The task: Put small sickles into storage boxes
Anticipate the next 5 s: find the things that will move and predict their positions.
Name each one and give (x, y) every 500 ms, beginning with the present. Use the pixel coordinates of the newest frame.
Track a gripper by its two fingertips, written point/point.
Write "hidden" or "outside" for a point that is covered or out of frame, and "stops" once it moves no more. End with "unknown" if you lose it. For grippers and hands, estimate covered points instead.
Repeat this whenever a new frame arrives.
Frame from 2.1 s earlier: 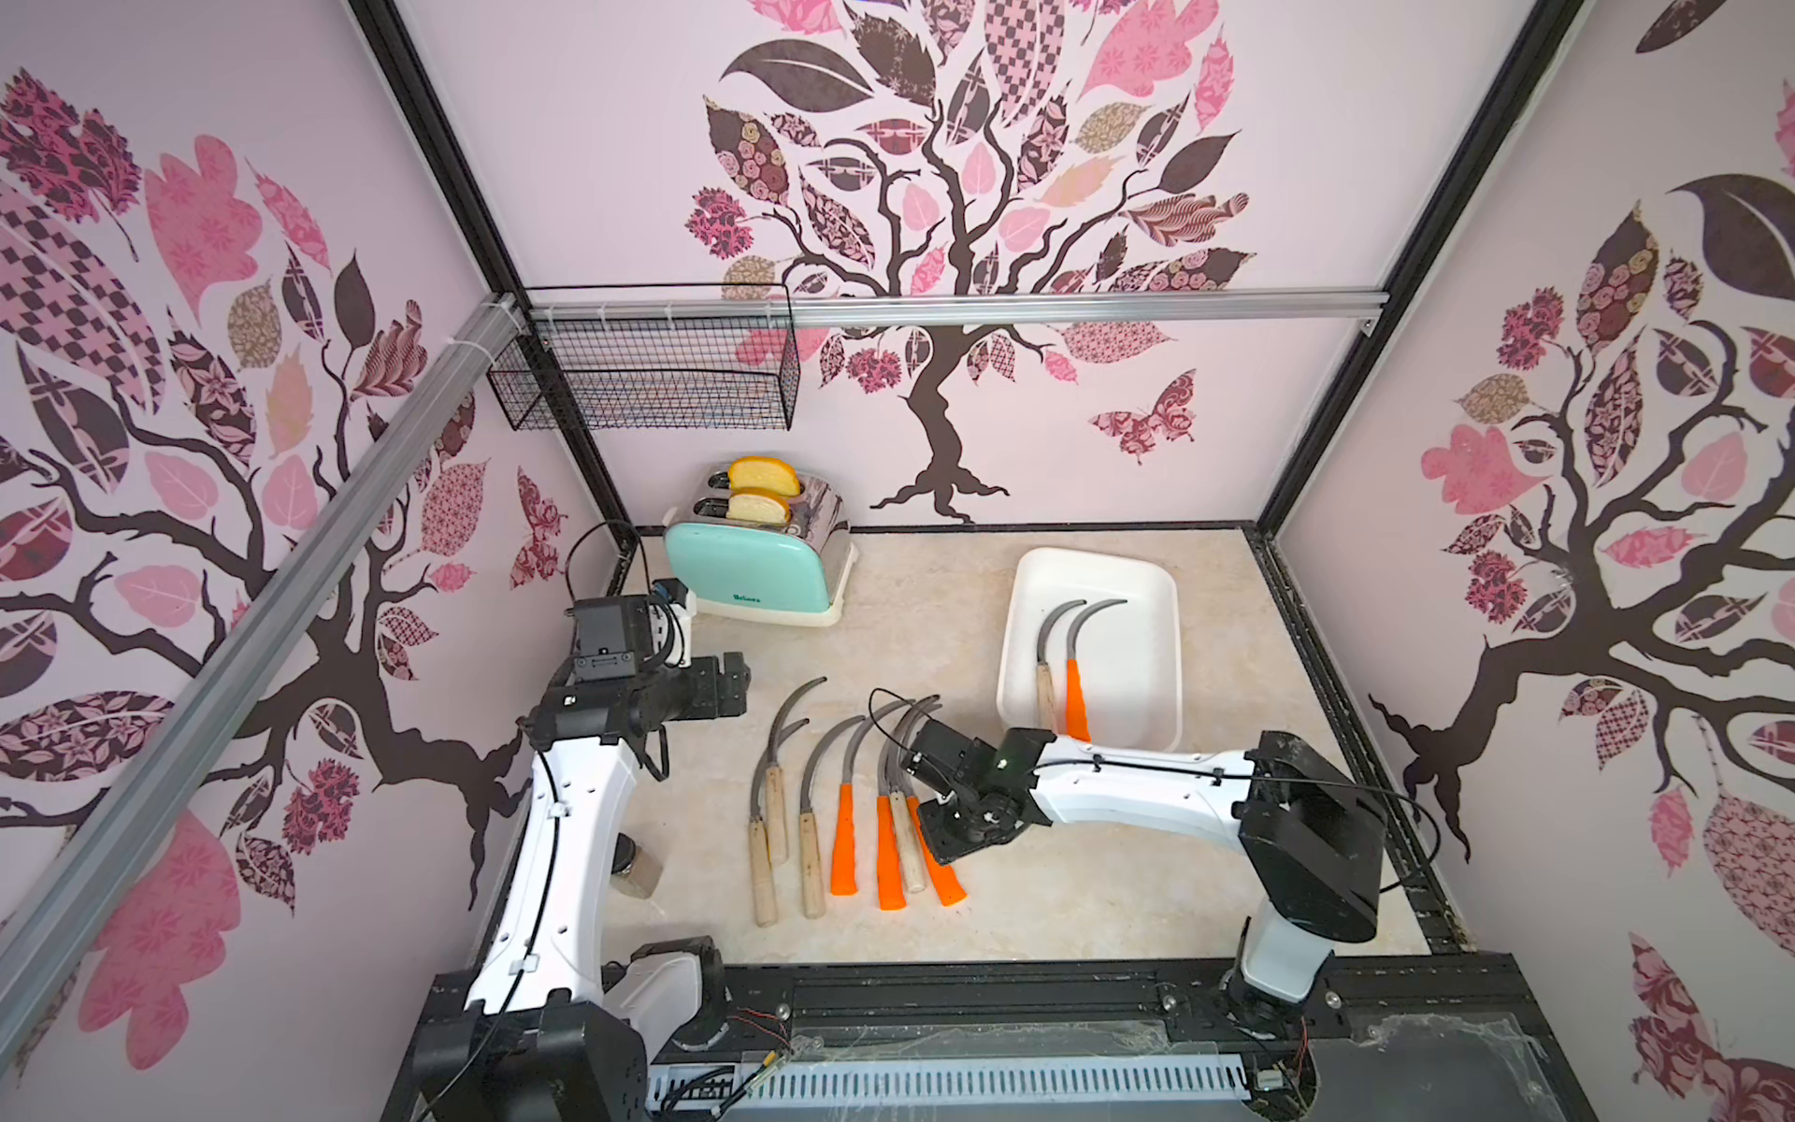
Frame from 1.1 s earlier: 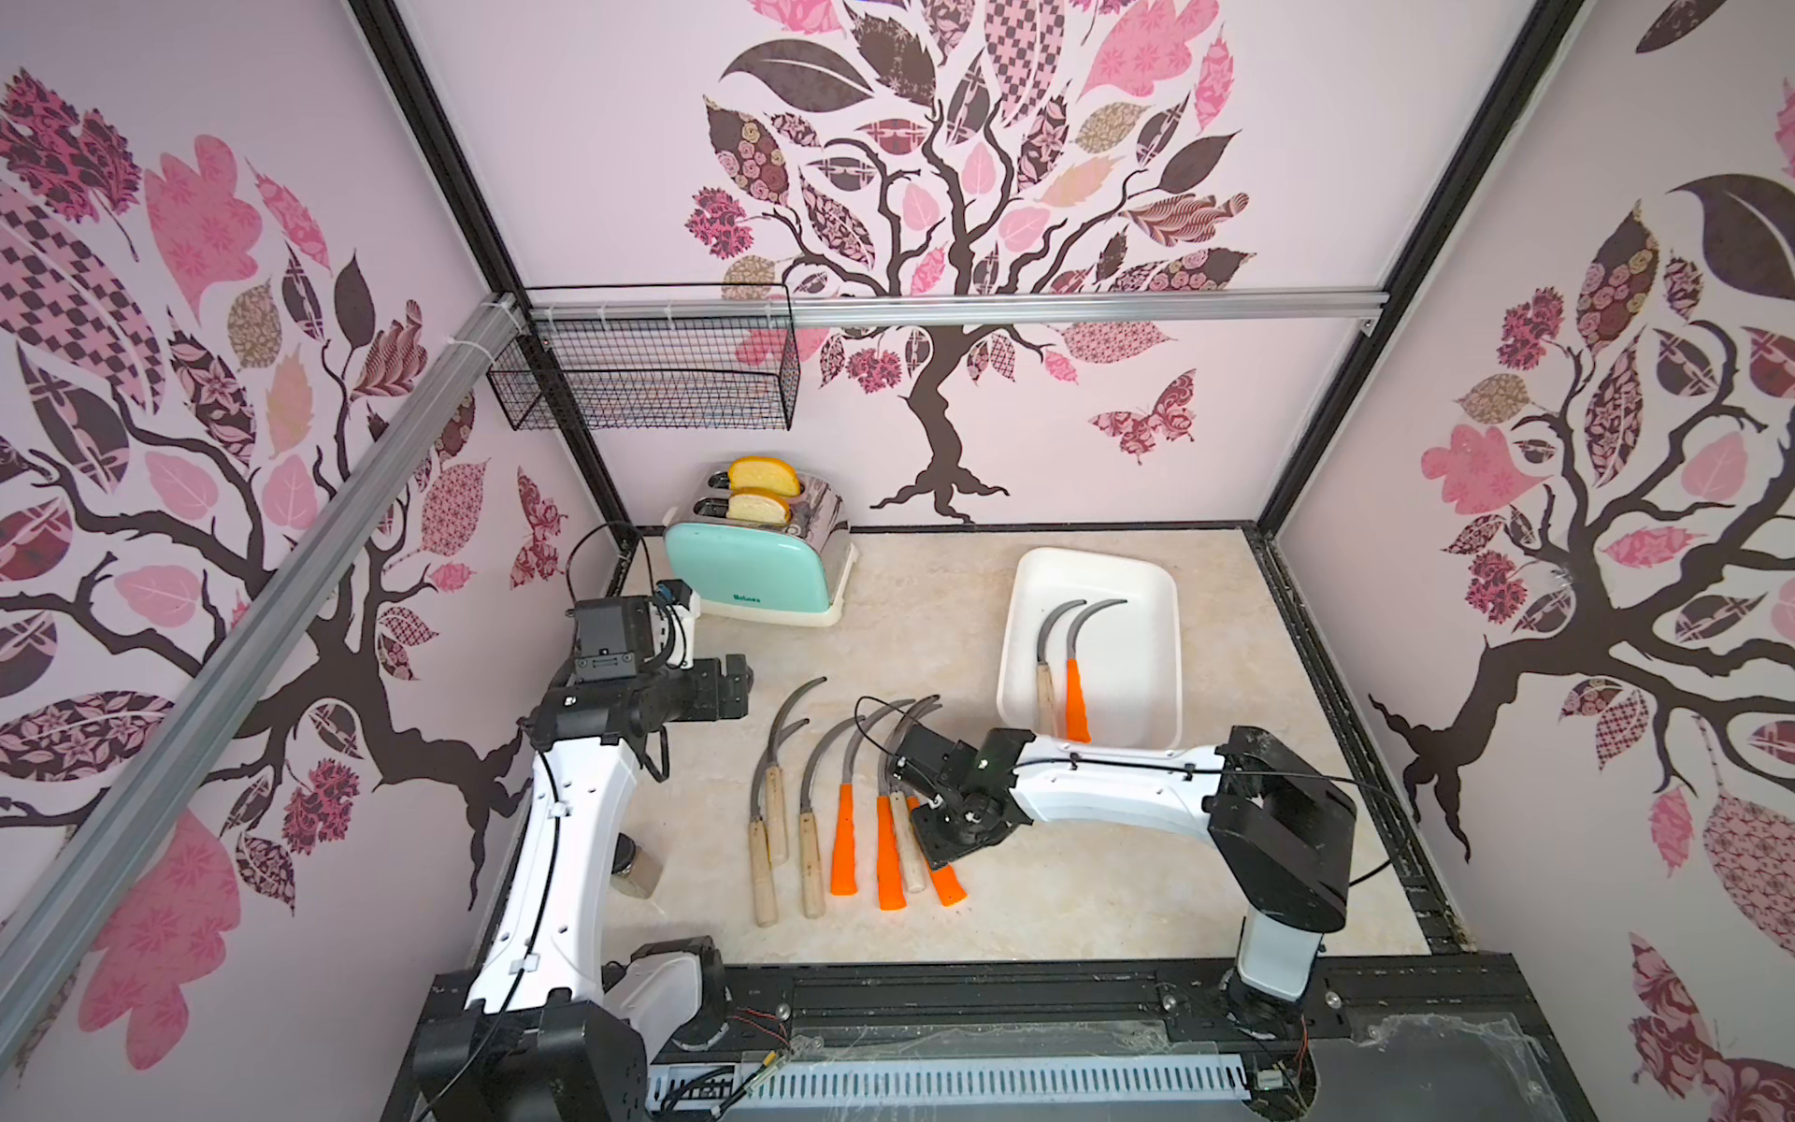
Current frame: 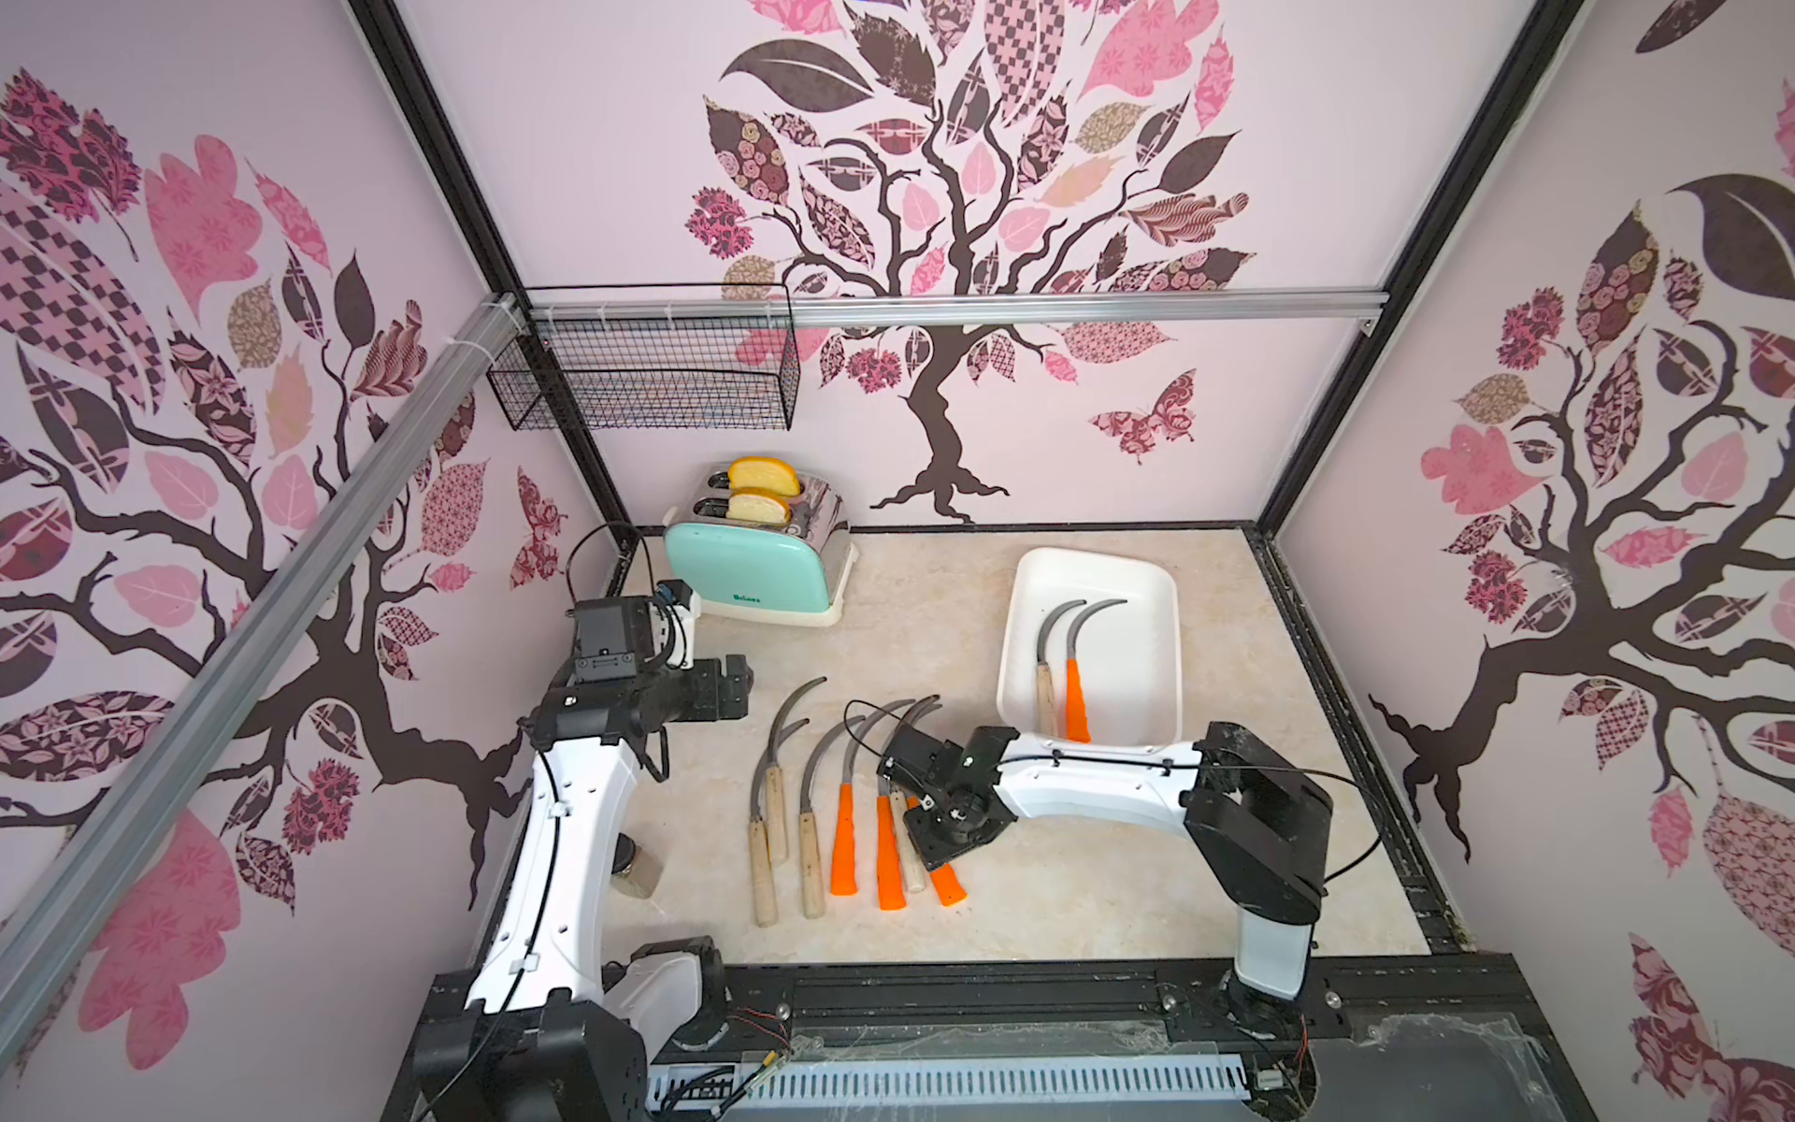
orange-handled sickle: (923, 805) (923, 805) (927, 804) (932, 803) (937, 802) (945, 802) (961, 802) (978, 802) (993, 802) (1005, 805) (1011, 809)
robot's right gripper: (922, 856)/(951, 842) (916, 855)/(945, 840) (920, 863)/(948, 848) (930, 860)/(950, 848) (938, 857)/(955, 847) (953, 858)/(969, 847) (977, 858)/(993, 846) (998, 857)/(1014, 844) (1017, 858)/(1032, 845) (1029, 860)/(1043, 846) (1037, 866)/(1051, 853)

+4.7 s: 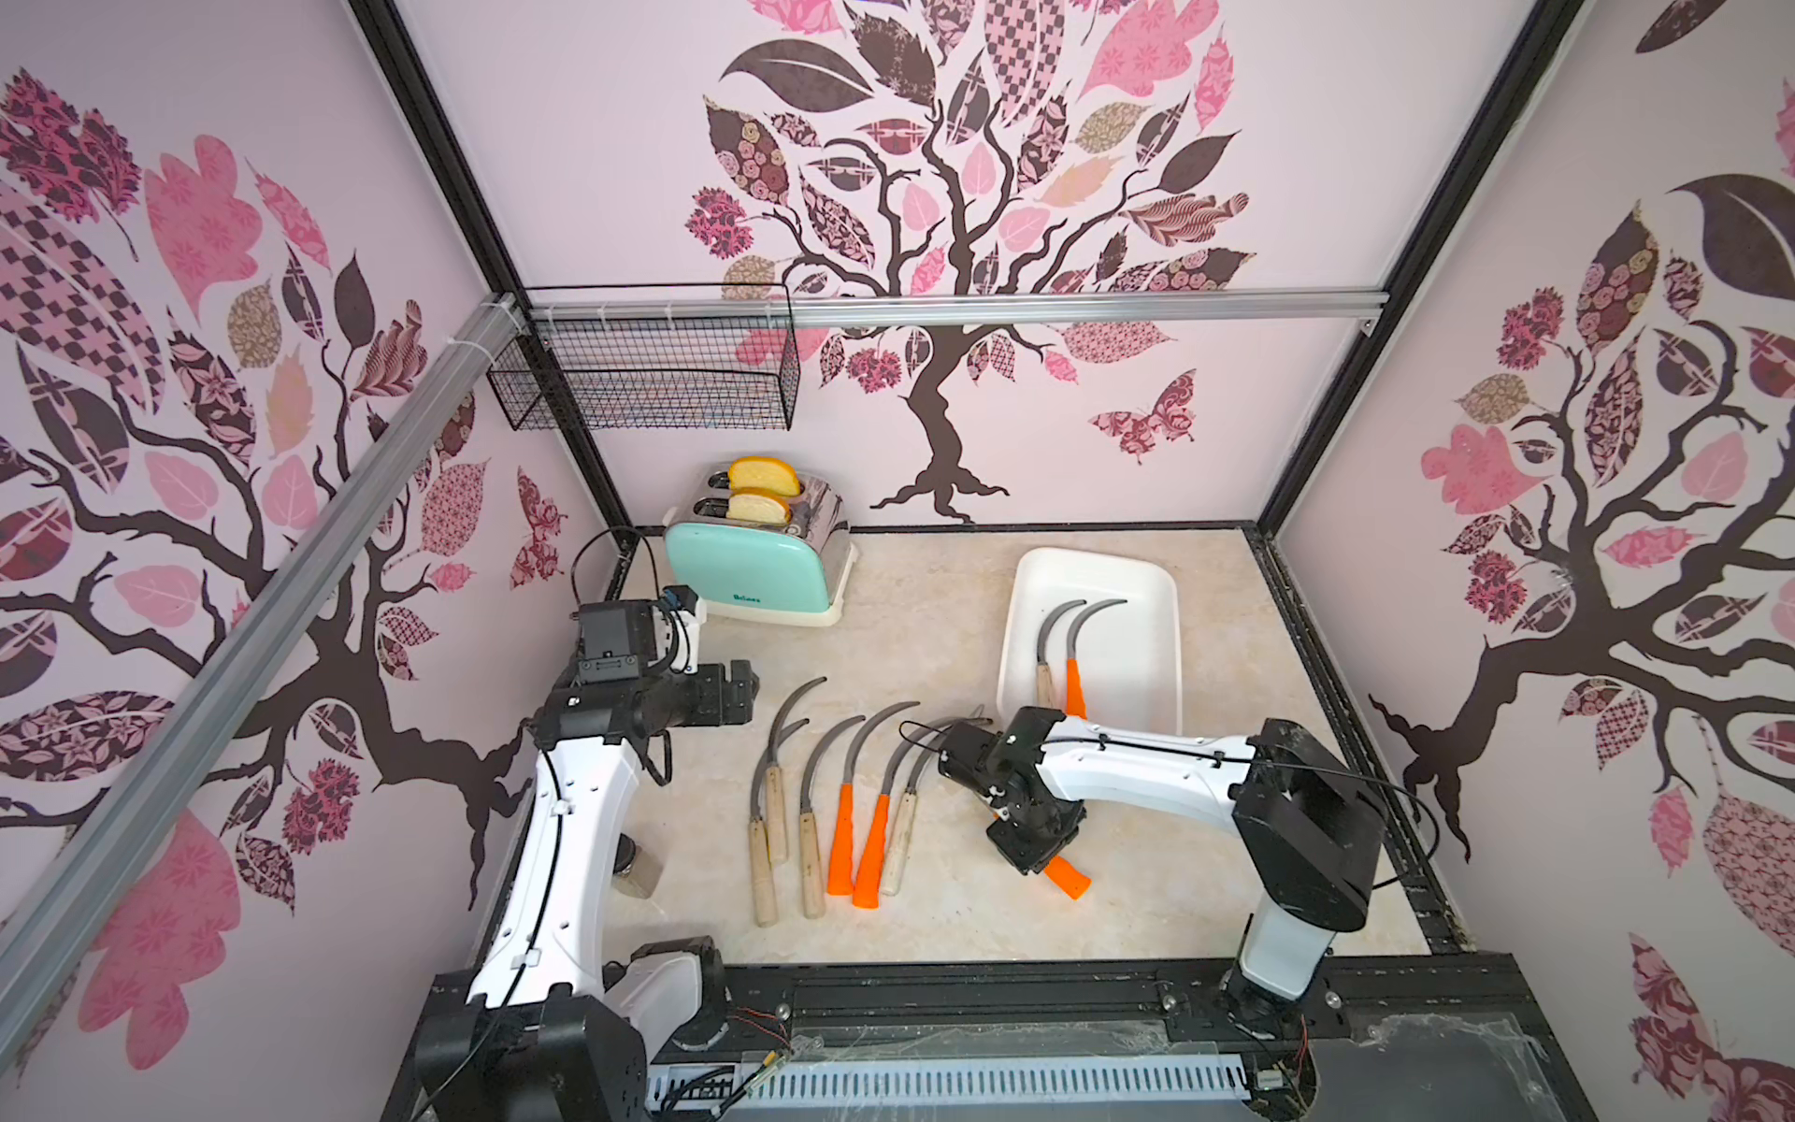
orange-handled sickle: (1013, 808) (1010, 810) (1008, 811) (1007, 809) (1009, 809) (1013, 810) (1006, 788) (1020, 711) (1053, 661) (1080, 636) (1079, 654)
robot's right gripper: (1036, 862)/(1050, 849) (1032, 867)/(1047, 854) (1020, 866)/(1034, 854) (1019, 864)/(1034, 851) (1029, 868)/(1045, 856) (1025, 863)/(1042, 851) (1014, 841)/(1031, 830) (1013, 765)/(1031, 758) (1056, 673)/(1075, 673) (1068, 664)/(1086, 665) (1061, 675)/(1078, 679)

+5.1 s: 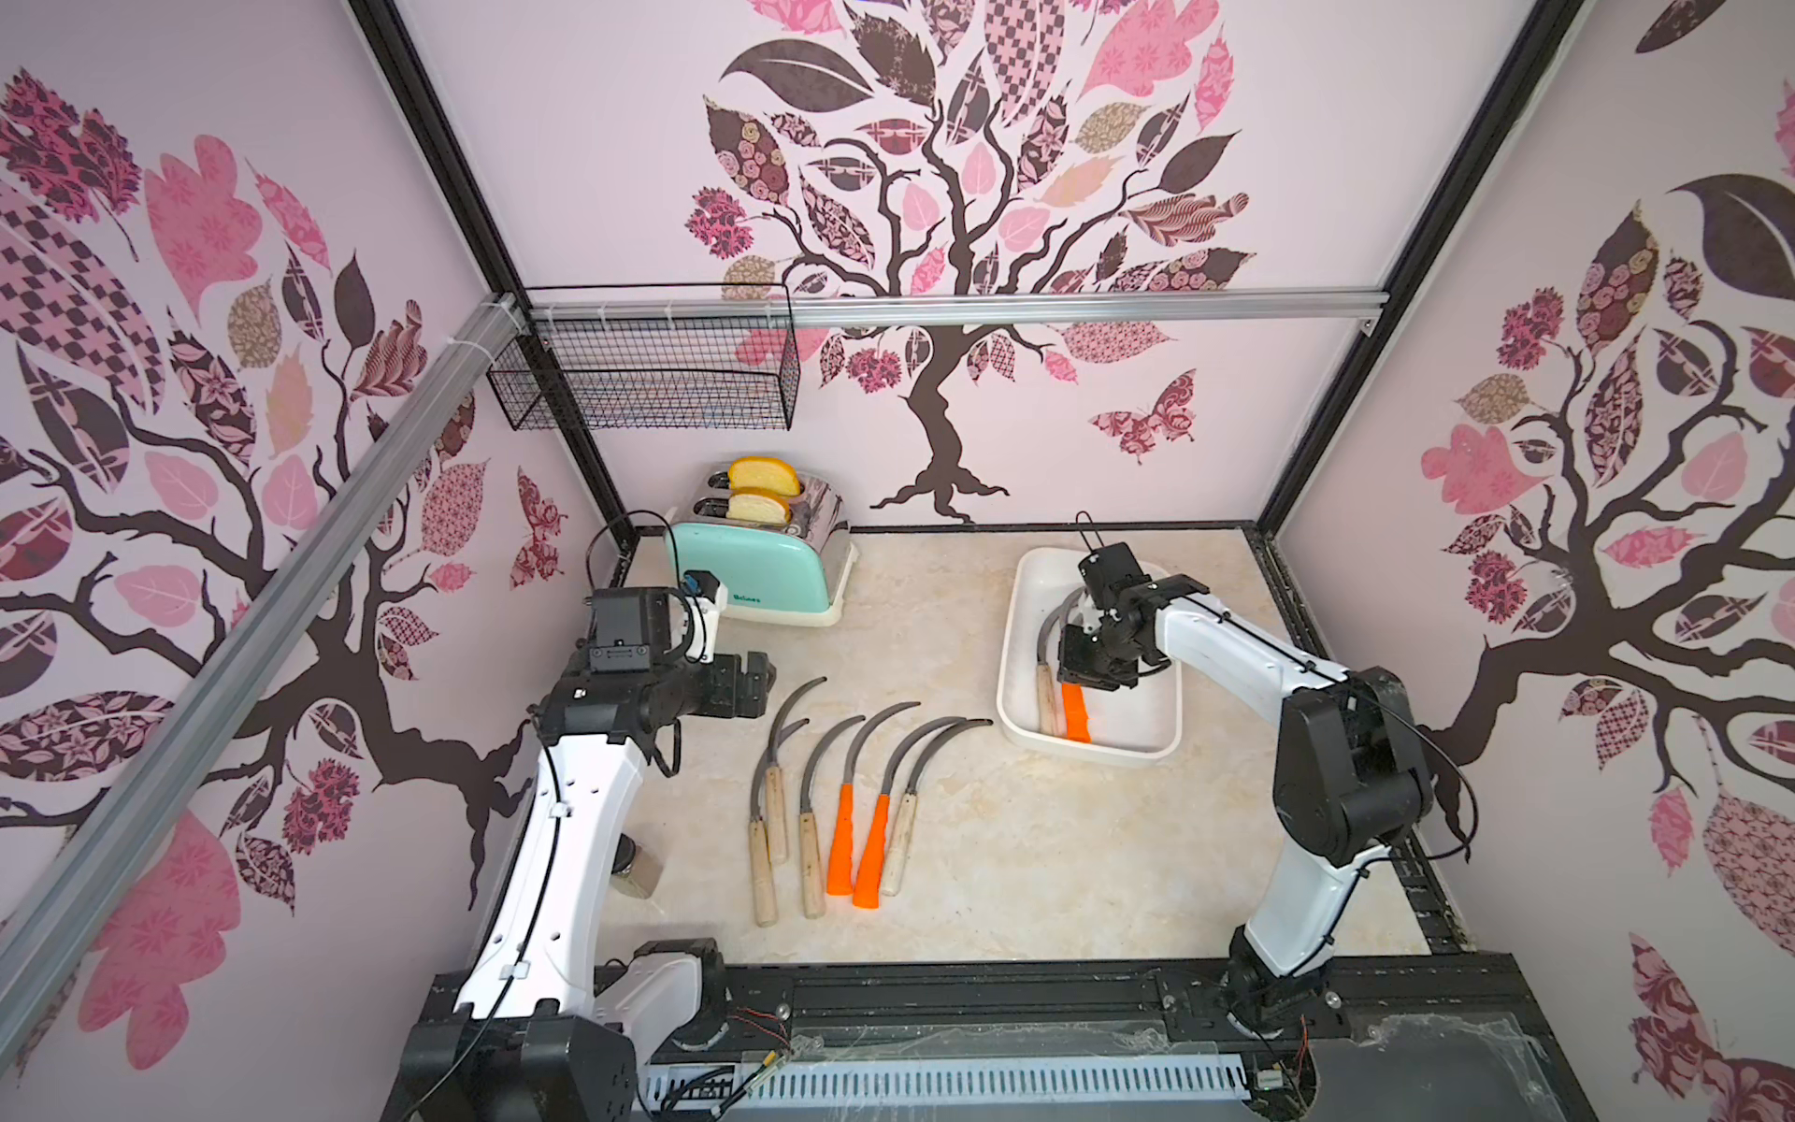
robot's left gripper: (700, 668)/(773, 674) (704, 667)/(776, 674) (706, 668)/(778, 677) (709, 668)/(780, 677) (706, 659)/(778, 668) (693, 657)/(766, 659) (691, 651)/(764, 661) (735, 687)/(799, 710) (749, 719)/(806, 744) (741, 717)/(803, 741) (734, 713)/(799, 735)
robot's right gripper: (1060, 677)/(1077, 681) (1063, 687)/(1079, 691) (1061, 690)/(1081, 694) (1063, 687)/(1092, 692) (1071, 653)/(1102, 659) (978, 758)/(1013, 754) (908, 832)/(943, 826) (887, 826)/(923, 822) (915, 818)/(950, 817) (890, 826)/(924, 826) (892, 833)/(925, 831)

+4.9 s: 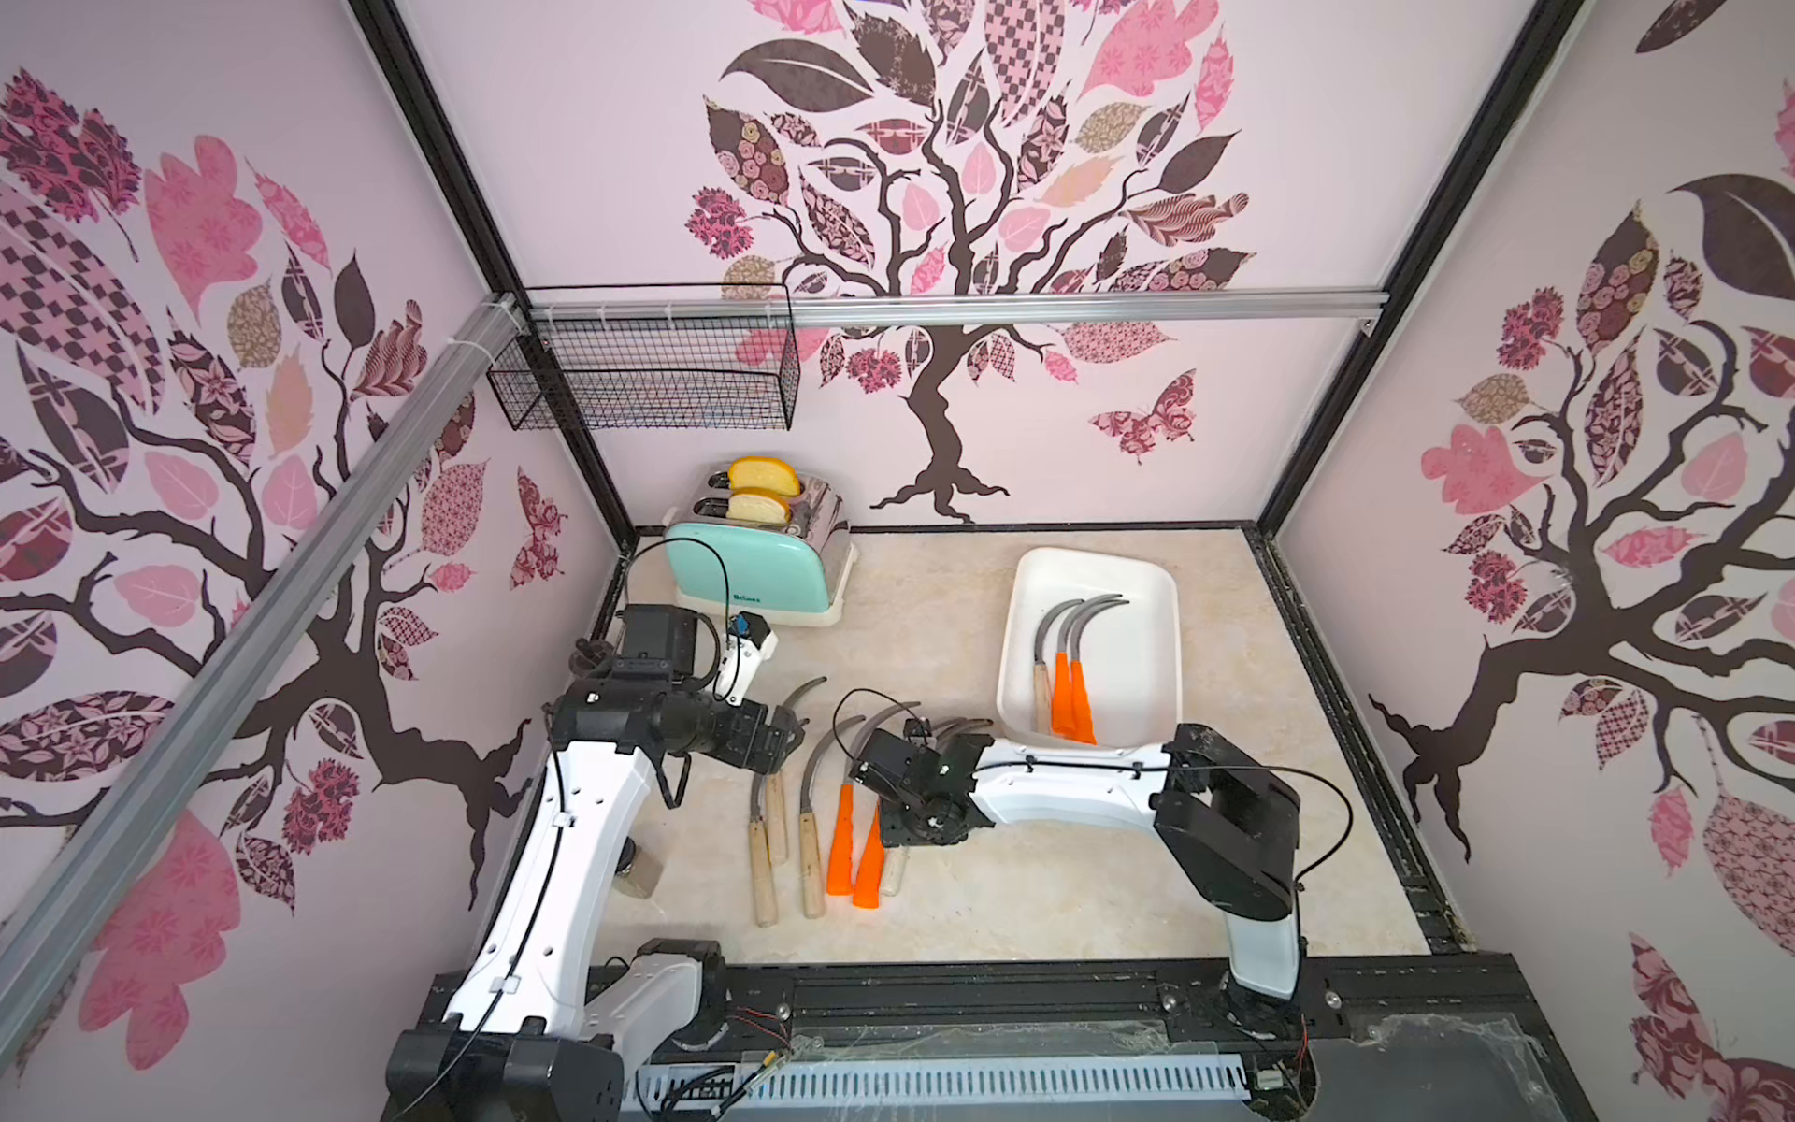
pale wooden-handled sickle: (923, 802) (923, 799) (923, 797) (926, 797) (926, 797) (932, 797) (936, 795) (932, 786) (936, 751) (989, 716) (1053, 681)
robot's left gripper: (736, 715)/(800, 738) (733, 710)/(798, 731) (735, 709)/(801, 730) (756, 717)/(814, 746) (773, 734)/(823, 771) (773, 734)/(823, 771) (775, 732)/(824, 768) (775, 730)/(824, 765) (772, 724)/(821, 761) (765, 718)/(817, 757) (789, 712)/(839, 760)
robot's right gripper: (889, 829)/(922, 828) (897, 833)/(927, 831) (906, 834)/(928, 832) (911, 834)/(927, 832) (911, 833)/(928, 831) (913, 832)/(929, 830) (927, 833)/(943, 831) (921, 823)/(938, 819) (920, 792)/(937, 789) (988, 698)/(1004, 698) (1068, 654)/(1083, 658)

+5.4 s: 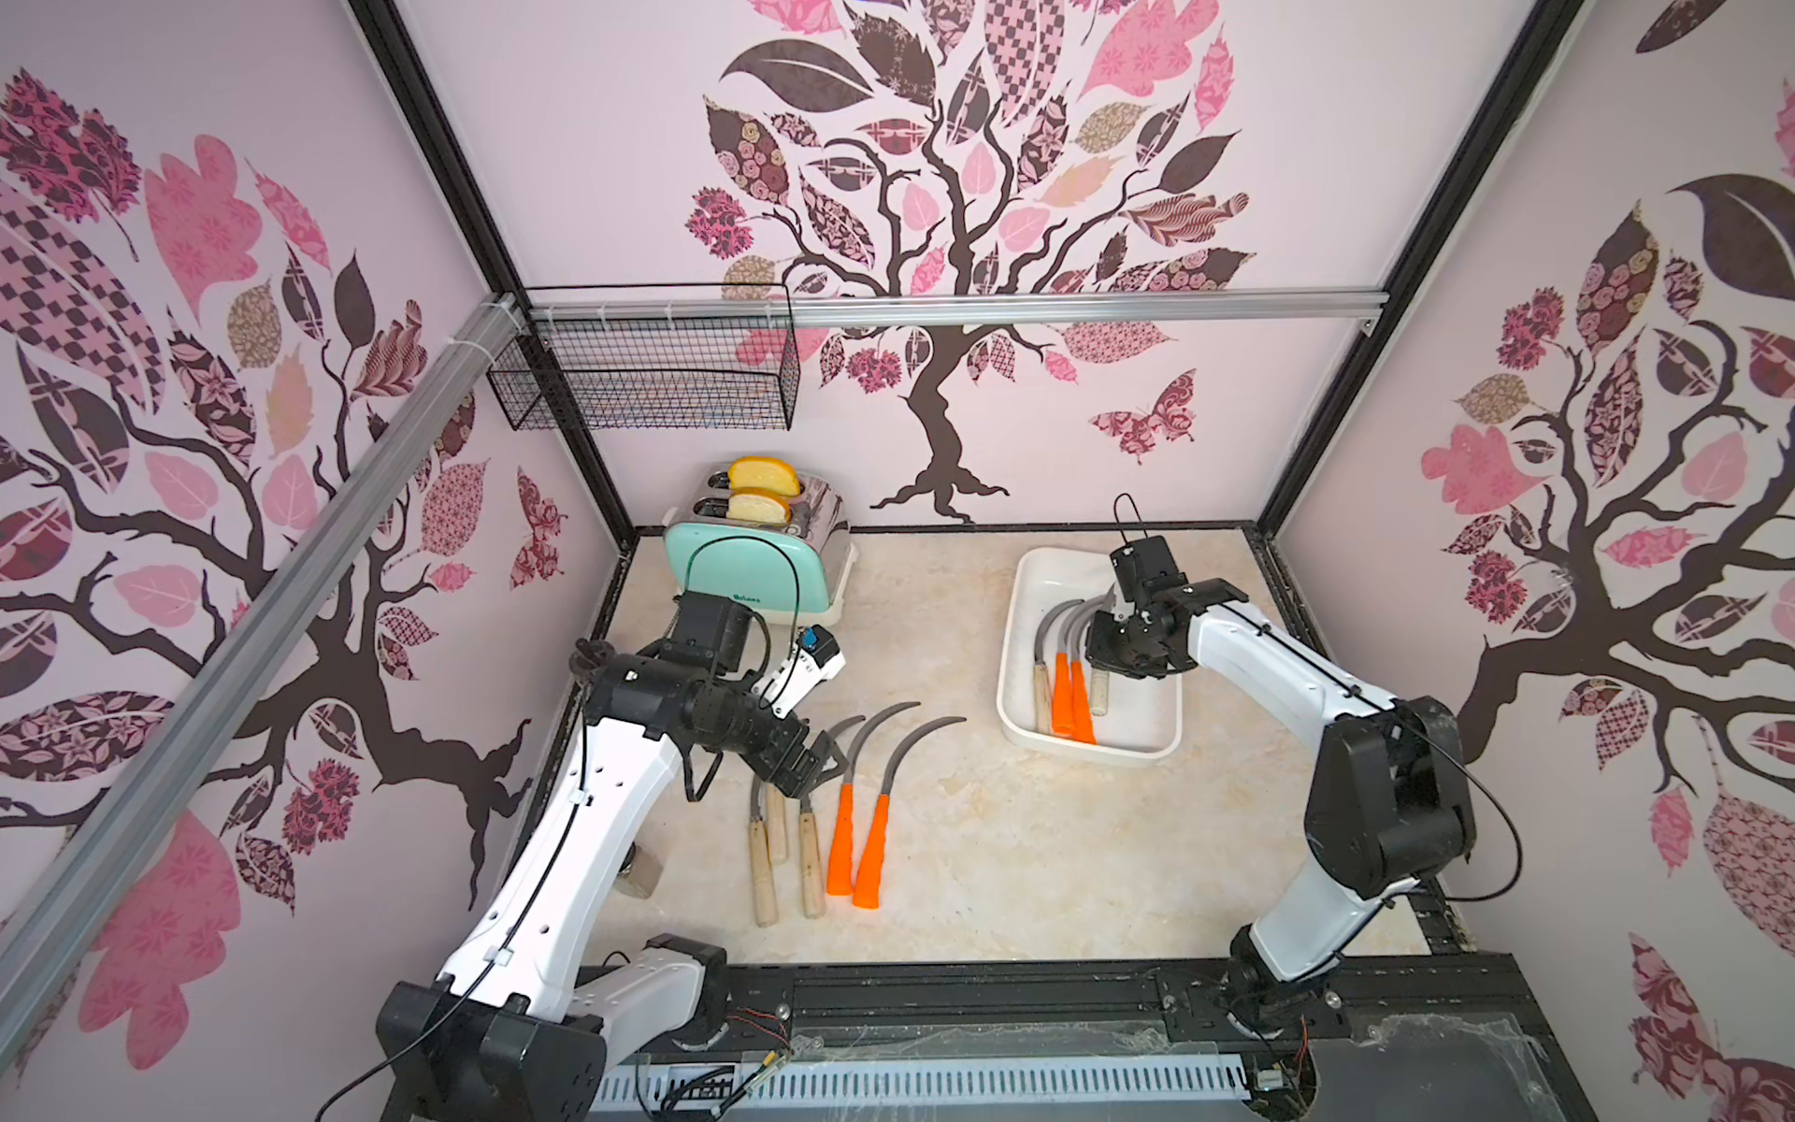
robot's left gripper: (793, 720)/(843, 767) (793, 725)/(843, 771) (794, 719)/(845, 765) (792, 713)/(843, 759) (790, 707)/(843, 752) (783, 696)/(841, 733) (773, 707)/(832, 738) (768, 714)/(815, 736) (738, 709)/(797, 728) (731, 706)/(791, 722) (766, 727)/(815, 752)
robot's right gripper: (1091, 657)/(1106, 661) (1089, 677)/(1104, 680) (1086, 684)/(1100, 687) (1083, 684)/(1103, 688) (1092, 672)/(1116, 677) (1104, 640)/(1129, 645) (1053, 682)/(1078, 685) (1020, 707)/(1043, 707) (945, 760)/(968, 756) (902, 792)/(926, 787) (908, 804)/(934, 800)

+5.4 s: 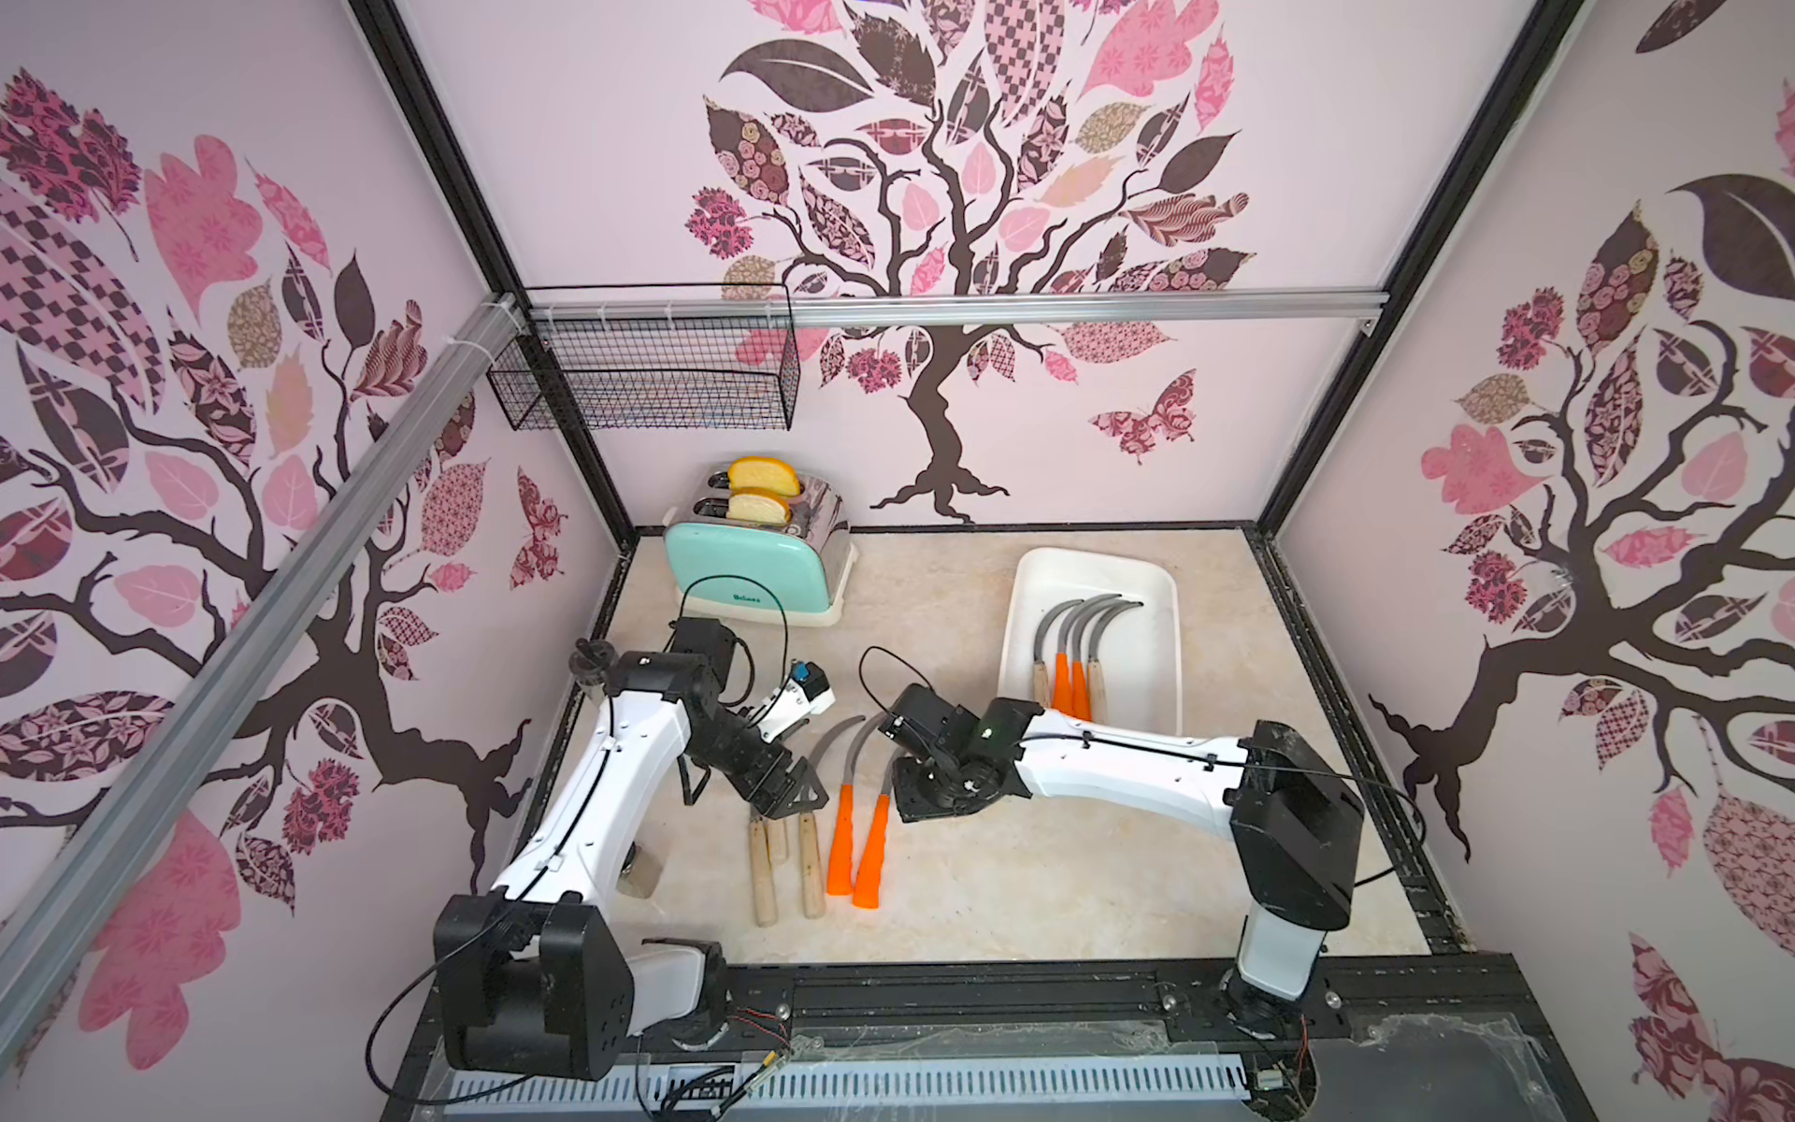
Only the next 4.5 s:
robot's left gripper: (787, 764)/(822, 803) (776, 749)/(817, 786) (769, 734)/(818, 767) (762, 724)/(815, 753) stops
robot's right gripper: (897, 807)/(925, 804) (885, 834)/(914, 831) (870, 829)/(901, 827) (875, 830)/(907, 827) (866, 826)/(897, 823) (868, 831)/(898, 828) (888, 835)/(911, 831) (917, 842)/(936, 839) (921, 841)/(936, 837) (928, 832)/(943, 827)

